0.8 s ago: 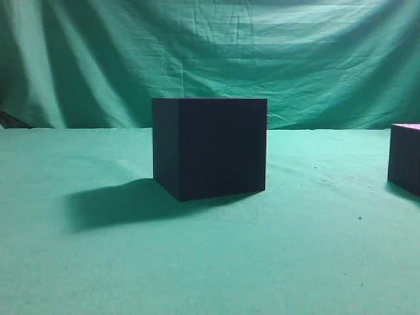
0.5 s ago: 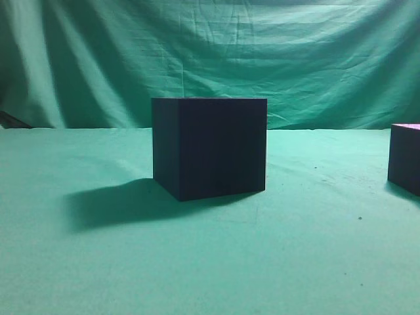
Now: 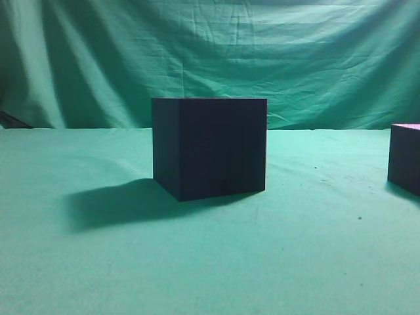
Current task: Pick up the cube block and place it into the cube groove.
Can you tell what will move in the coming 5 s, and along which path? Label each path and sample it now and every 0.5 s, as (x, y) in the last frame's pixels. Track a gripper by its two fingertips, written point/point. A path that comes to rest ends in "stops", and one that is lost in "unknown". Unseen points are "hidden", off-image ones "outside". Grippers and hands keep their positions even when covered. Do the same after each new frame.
small dark cube block: (417, 159) (417, 159) (417, 159) (417, 159) (417, 159) (411, 159) (385, 80) (268, 63) (207, 62) (215, 76) (224, 83)
large dark box with cube groove: (209, 147) (209, 147) (209, 147) (209, 147) (209, 147) (209, 147) (209, 147) (209, 147) (209, 147) (214, 147) (219, 147)
robot gripper: outside outside outside outside (396, 112)/(419, 112) (395, 149)/(419, 149) (353, 72)/(413, 72) (237, 53)/(299, 58) (176, 50)/(238, 56) (184, 63)/(245, 68) (187, 64)/(260, 68)

